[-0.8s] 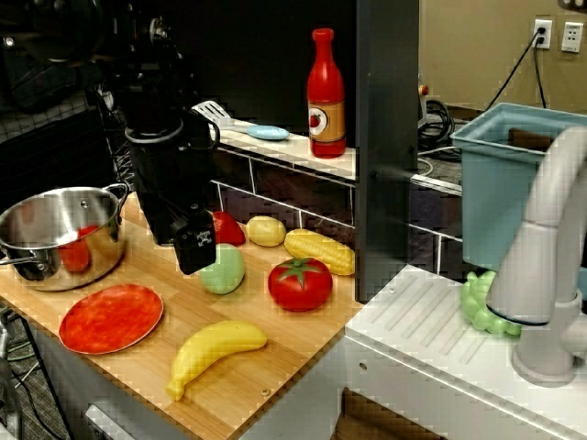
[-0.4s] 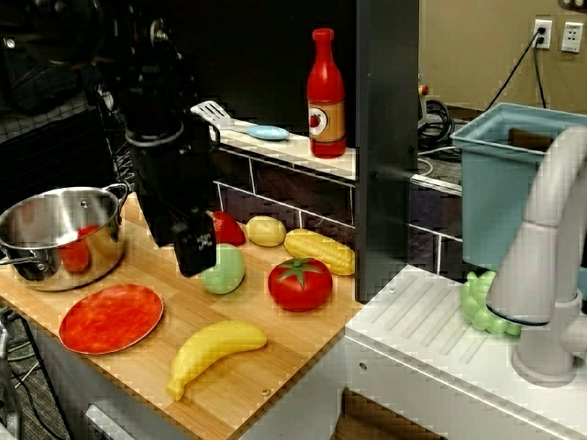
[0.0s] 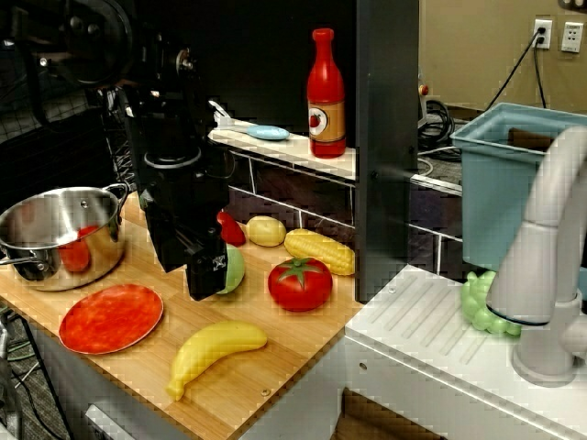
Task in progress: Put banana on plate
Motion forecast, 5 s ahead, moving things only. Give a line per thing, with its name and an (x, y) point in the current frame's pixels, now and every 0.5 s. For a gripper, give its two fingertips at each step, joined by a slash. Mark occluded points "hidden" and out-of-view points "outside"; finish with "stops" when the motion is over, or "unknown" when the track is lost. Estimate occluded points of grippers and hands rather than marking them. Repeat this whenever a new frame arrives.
yellow banana: (212, 349) (212, 349) (212, 349) (212, 349) (212, 349) (210, 346) (205, 341) (179, 319) (140, 283) (114, 273) (107, 291)
black robot gripper: (210, 294)/(175, 267) (205, 308)/(168, 284) (204, 330)/(165, 308) (206, 346)/(167, 325) (207, 353)/(169, 330) (210, 363)/(172, 339) (210, 371)/(174, 346) (181, 347)/(150, 322) (138, 307)/(110, 280) (110, 296)/(84, 268) (100, 302)/(76, 277)

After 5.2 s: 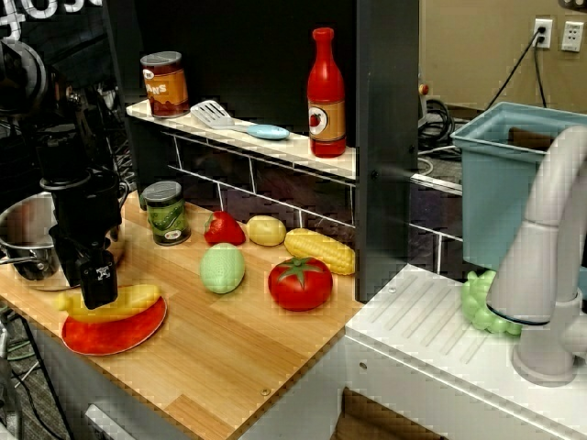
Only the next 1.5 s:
yellow banana: (111, 304) (98, 310) stops

